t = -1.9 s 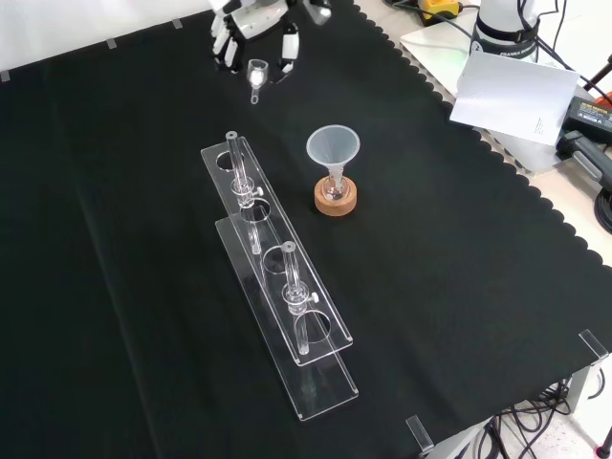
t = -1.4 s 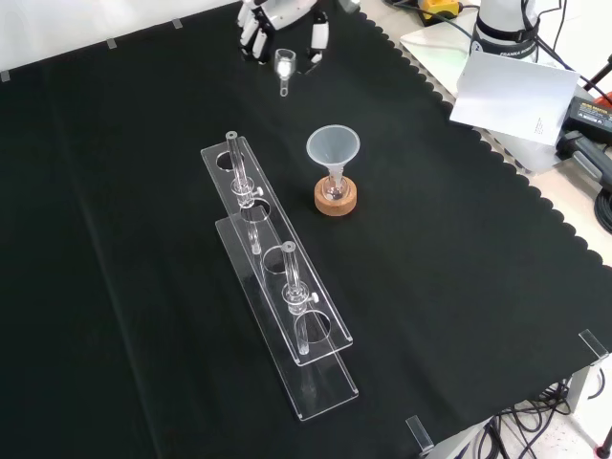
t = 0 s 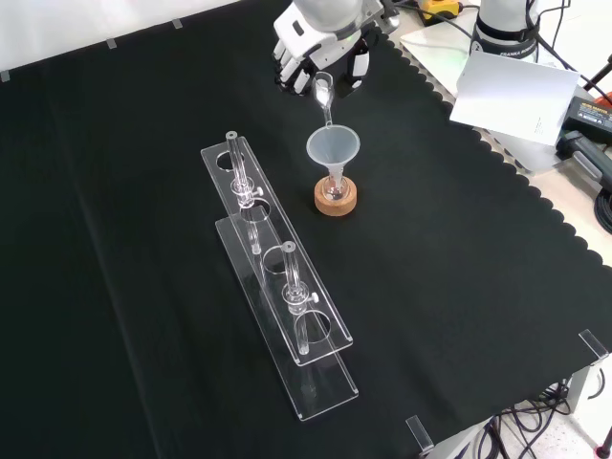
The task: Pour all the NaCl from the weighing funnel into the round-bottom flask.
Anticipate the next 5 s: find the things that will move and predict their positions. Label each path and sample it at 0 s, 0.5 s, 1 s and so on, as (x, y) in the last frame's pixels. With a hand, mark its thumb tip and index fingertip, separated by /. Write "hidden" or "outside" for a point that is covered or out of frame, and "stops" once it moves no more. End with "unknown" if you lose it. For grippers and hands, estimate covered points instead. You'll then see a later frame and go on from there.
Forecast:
clear glass weighing funnel: (324, 95) (324, 94) (323, 94) (324, 89) (325, 84) (323, 79) (312, 82) (324, 94) (326, 98) (328, 101) (329, 103)
white five-fingered robot hand: (342, 93)/(302, 92) (342, 91)/(302, 91) (341, 90)/(301, 91) (343, 85)/(302, 86) (344, 79)/(304, 79) (342, 75)/(302, 74) (332, 79)/(291, 77) (343, 91)/(302, 92) (345, 93)/(304, 95) (347, 95)/(306, 98) (348, 96)/(307, 100)

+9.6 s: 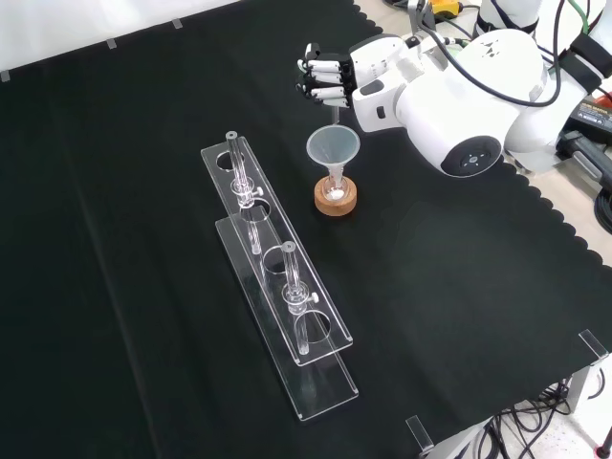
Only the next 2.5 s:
clear glass weighing funnel: (335, 97) (336, 99) (337, 97) (338, 95) (334, 89) (324, 73)
white five-fingered robot hand: (350, 88)/(317, 101) (351, 90)/(318, 104) (353, 89)/(319, 101) (355, 87)/(319, 97) (353, 81)/(313, 84) (345, 69)/(302, 66)

